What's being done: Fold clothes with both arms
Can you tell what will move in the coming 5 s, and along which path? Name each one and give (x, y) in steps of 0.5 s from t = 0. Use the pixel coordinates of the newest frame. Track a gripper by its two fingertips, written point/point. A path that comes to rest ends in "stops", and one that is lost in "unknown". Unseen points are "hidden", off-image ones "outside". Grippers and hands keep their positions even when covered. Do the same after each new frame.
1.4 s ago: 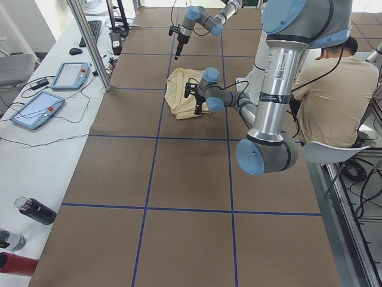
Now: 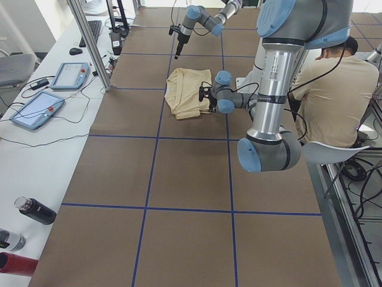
pale yellow shirt: (188, 93) (187, 94) (186, 94) (178, 98) (169, 103) (165, 105) stops
robot's left gripper: (210, 112)/(210, 107) (209, 110)/(209, 110) (197, 114)/(197, 114) (170, 123)/(170, 123) (137, 114)/(137, 114) (127, 106)/(127, 106) (119, 115)/(123, 111) (120, 120)/(128, 111) stops
robot's right gripper: (176, 59)/(178, 53) (176, 59)/(178, 53) (176, 60)/(178, 53) (177, 60)/(179, 54) (177, 61)/(179, 54) (177, 61)/(179, 55) (177, 64)/(179, 58) (172, 76)/(177, 70) (176, 85)/(180, 80) (178, 89)/(181, 85) (180, 90)/(182, 88)

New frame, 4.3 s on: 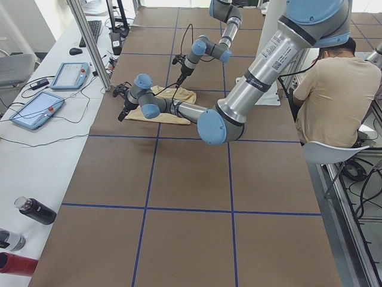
pale yellow shirt: (163, 105) (163, 105) (163, 105) (166, 102) (171, 99) (174, 96) stops
robot's right gripper: (177, 88)/(180, 84) (180, 90)/(182, 87) (181, 89)/(182, 89) (185, 81)/(185, 81) (190, 76)/(190, 76) (190, 79)/(191, 75) (192, 80)/(190, 72) (196, 82)/(194, 77) (199, 83)/(197, 79) (198, 81)/(198, 81) (200, 76)/(200, 76)

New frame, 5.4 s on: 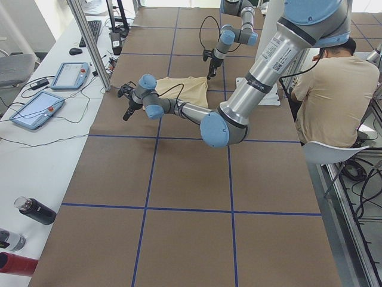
robot's left gripper: (125, 120)/(133, 110) (130, 116)/(138, 105) (154, 111)/(159, 98) (188, 105)/(190, 93) (204, 109)/(204, 97) (206, 109)/(206, 100) (206, 109)/(206, 101) (205, 107)/(206, 101) (205, 105)/(205, 105) stops
robot's right gripper: (208, 79)/(208, 78) (200, 77)/(200, 70) (186, 65)/(186, 58) (185, 60)/(185, 54) (185, 59)/(185, 54) (185, 59)/(185, 54) (185, 60)/(185, 54) (185, 60)/(185, 54) (185, 60)/(185, 54) (185, 62)/(186, 57) (185, 74)/(188, 69)

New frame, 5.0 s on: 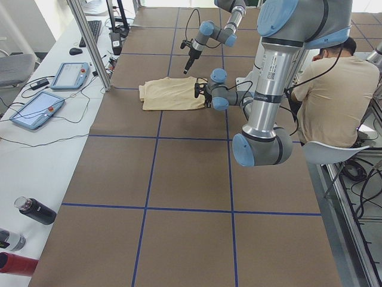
pale yellow shirt: (175, 94) (175, 94) (175, 94) (175, 94) (175, 94) (175, 94) (175, 94) (175, 94) (175, 93) (177, 92) (185, 89)
robot's left gripper: (205, 105)/(205, 104) (205, 104)/(205, 104) (205, 104)/(205, 104) (205, 104)/(205, 104) (205, 104)/(205, 104) (205, 104)/(205, 104) (205, 104)/(205, 104) (205, 104)/(205, 104) (205, 104)/(205, 103) (206, 97)/(206, 96) (215, 83)/(215, 83)
robot's right gripper: (185, 74)/(188, 69) (188, 80)/(191, 75) (191, 82)/(194, 77) (193, 81)/(194, 79) (193, 81)/(194, 79) (195, 81)/(196, 78) (196, 81)/(196, 79) (196, 81)/(196, 79) (196, 80)/(196, 80) (199, 74)/(199, 74) (213, 64)/(213, 64)

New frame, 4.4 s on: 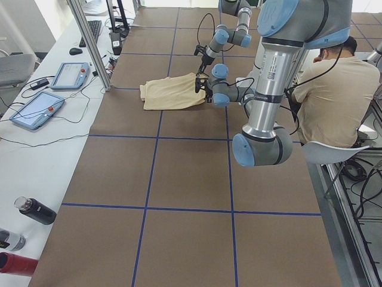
pale yellow shirt: (175, 92) (184, 89) (192, 87) (189, 88) (185, 89) stops
robot's left gripper: (206, 99)/(206, 98) (213, 85)/(213, 85) (218, 80)/(218, 79) (201, 84)/(201, 84) (185, 89)/(185, 89) (176, 96)/(176, 95) (173, 98)/(173, 92) (169, 97)/(172, 86) stops
robot's right gripper: (198, 76)/(198, 75) (211, 66)/(211, 65) (214, 61)/(214, 61) (200, 62)/(200, 62) (189, 65)/(189, 65) (183, 69)/(183, 69) (177, 74)/(178, 70) (180, 75)/(182, 68) (188, 81)/(187, 74) (186, 82)/(185, 77) (179, 77)/(179, 77)

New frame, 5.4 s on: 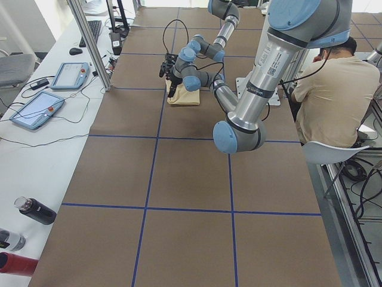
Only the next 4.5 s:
robot's left gripper: (169, 97)/(172, 85) (170, 96)/(173, 84) (173, 93)/(178, 81) (169, 104)/(177, 93) (157, 141)/(169, 130) (161, 185)/(170, 167) (169, 195)/(176, 175) (175, 195)/(181, 175) (183, 204)/(189, 183) (189, 215)/(193, 192)
robot's right gripper: (167, 79)/(167, 77) (162, 80)/(161, 72) (163, 61)/(163, 53) (177, 30)/(175, 23) (191, 8)/(189, 2) (200, 4)/outside stops

